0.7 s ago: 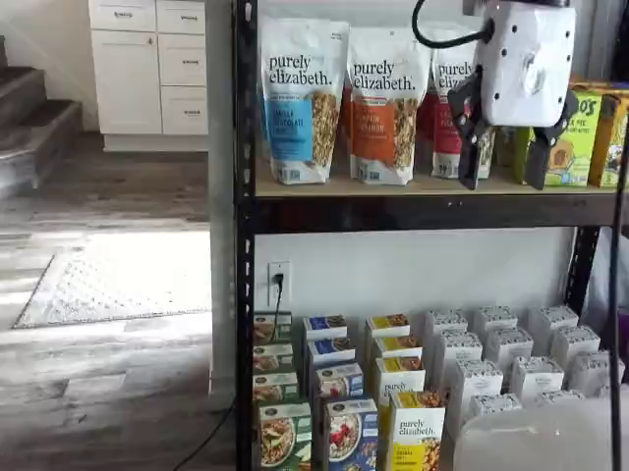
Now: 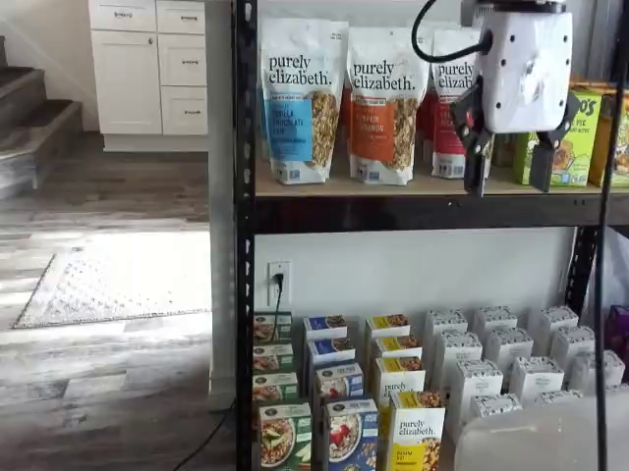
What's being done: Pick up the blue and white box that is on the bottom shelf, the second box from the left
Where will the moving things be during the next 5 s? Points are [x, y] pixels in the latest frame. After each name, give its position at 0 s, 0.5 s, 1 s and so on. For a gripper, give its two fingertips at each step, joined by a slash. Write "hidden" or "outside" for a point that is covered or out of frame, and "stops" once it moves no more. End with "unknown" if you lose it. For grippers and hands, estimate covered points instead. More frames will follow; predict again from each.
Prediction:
white gripper with black fingers: [476, 195]/[542, 191] [450, 228]/[513, 224] [433, 259]/[492, 254] [421, 287]/[475, 282] [409, 308]/[460, 304] [392, 325]/[441, 321] [371, 349]/[421, 345] [360, 367]/[407, 363] [355, 381]/[401, 376] [351, 394]/[395, 388] [347, 397]/[390, 391]

